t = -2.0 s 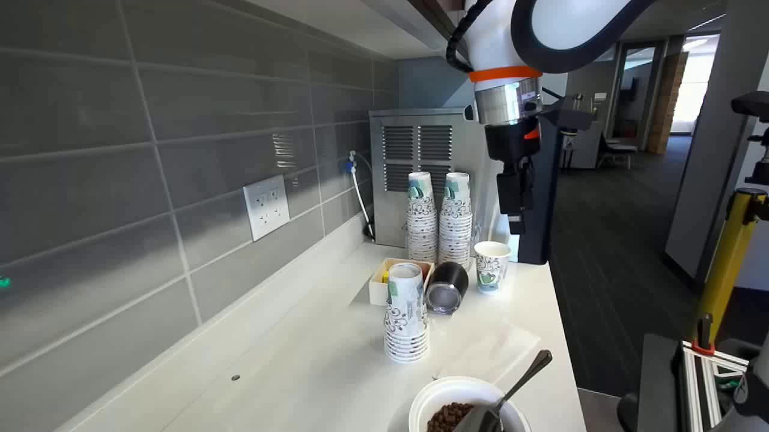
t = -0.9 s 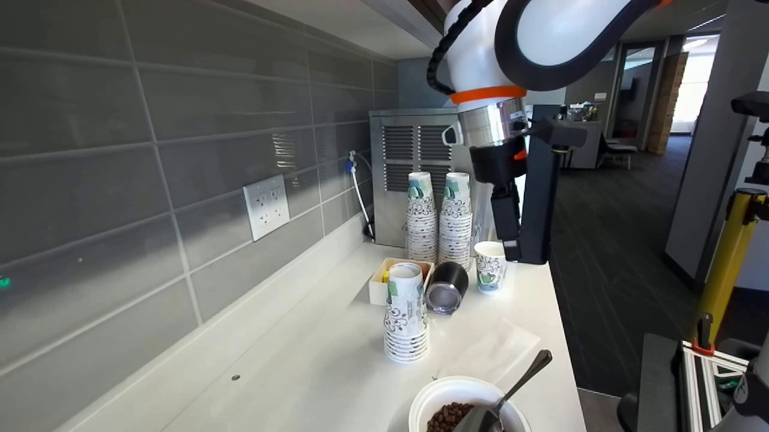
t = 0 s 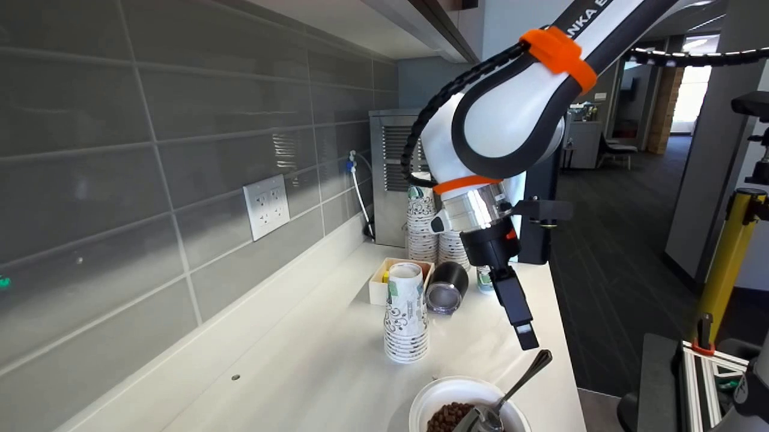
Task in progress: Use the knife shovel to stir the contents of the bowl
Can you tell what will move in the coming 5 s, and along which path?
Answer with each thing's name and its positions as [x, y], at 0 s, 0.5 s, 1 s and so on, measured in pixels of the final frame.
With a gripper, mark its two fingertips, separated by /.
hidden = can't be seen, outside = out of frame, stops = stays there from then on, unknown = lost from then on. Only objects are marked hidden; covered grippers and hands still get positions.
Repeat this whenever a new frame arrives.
metal knife shovel: [496, 406] [496, 406] [496, 406] [492, 397] [488, 389] [484, 382] [488, 373] [497, 347] [495, 346] [488, 354] [483, 360]
white bowl of coffee beans: [470, 425] [470, 425] [470, 425] [463, 414] [455, 403] [449, 395] [449, 395] [449, 395] [449, 395] [451, 397] [455, 404]
gripper: [518, 318]/[531, 344] [524, 345]/[534, 372] [532, 363]/[543, 391] [541, 374]/[550, 398] [544, 388]/[548, 396] [542, 390]/[542, 391] [549, 371]/[550, 372] [555, 334]/[556, 336] [550, 329]/[550, 330] [538, 334]/[539, 336] [531, 334]/[532, 335]

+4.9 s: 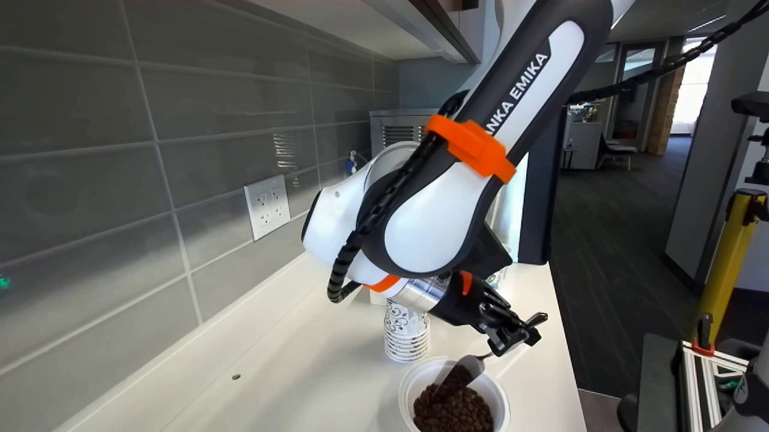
metal knife shovel: [483, 359] [482, 362] [500, 341] [491, 348] [483, 354] [481, 355] [491, 345] [498, 339] [486, 355] [479, 361] [474, 361]
white bowl of coffee beans: [454, 403] [457, 408] [457, 408] [459, 408] [462, 407] [466, 407] [471, 406] [470, 404] [442, 396] [432, 396] [435, 402]
gripper: [532, 334]/[533, 335] [526, 328]/[527, 329] [538, 297]/[539, 298] [535, 294]/[536, 295] [516, 315]/[518, 317] [523, 311]/[525, 313] [538, 289]/[540, 290] [532, 298]/[534, 300] [516, 323]/[517, 324] [526, 309]/[528, 310] [521, 307]/[522, 309]

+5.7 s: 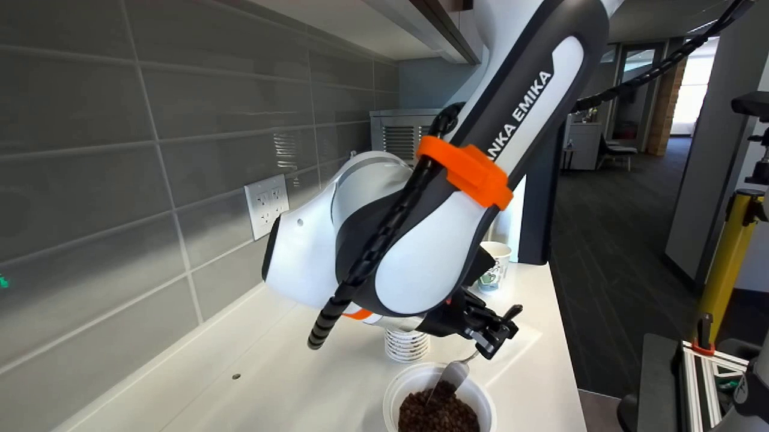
metal knife shovel: [467, 361] [475, 354] [476, 347] [460, 357] [464, 365] [483, 351] [483, 340] [476, 348] [479, 355] [491, 351] [492, 350]
white bowl of coffee beans: [440, 409] [441, 409] [441, 409] [439, 410] [437, 412] [444, 411] [454, 407] [460, 407] stops
gripper: [509, 326]/[510, 328] [512, 317]/[513, 318] [520, 303]/[521, 305] [501, 324]/[502, 325] [501, 332]/[502, 333] [525, 303]/[526, 304] [524, 298]/[526, 300] [514, 312]/[515, 313] [515, 317]/[516, 318] [527, 305]/[529, 306] [530, 303]/[531, 304]

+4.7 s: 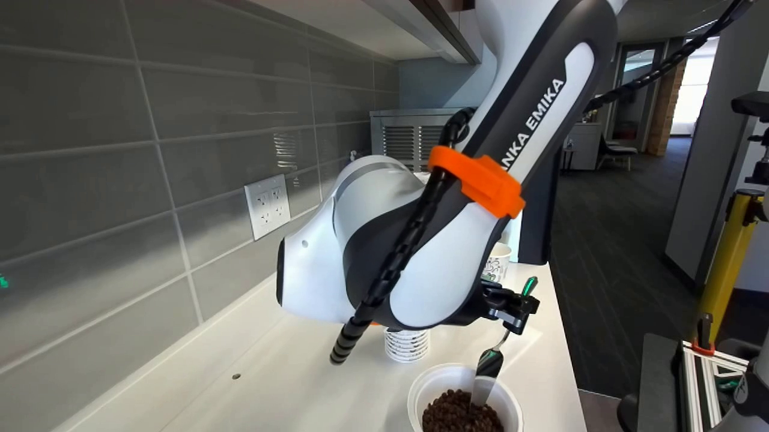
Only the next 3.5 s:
metal knife shovel: [496, 349] [488, 351] [482, 355] [480, 365] [474, 371] [475, 378] [481, 385] [484, 389]
gripper: [530, 302]/[532, 303] [527, 304]/[528, 306] [519, 316]/[520, 317] [518, 323]/[520, 324] [515, 331]/[517, 332] [511, 333]/[512, 334] [509, 334]/[512, 336] [497, 331]/[521, 348]

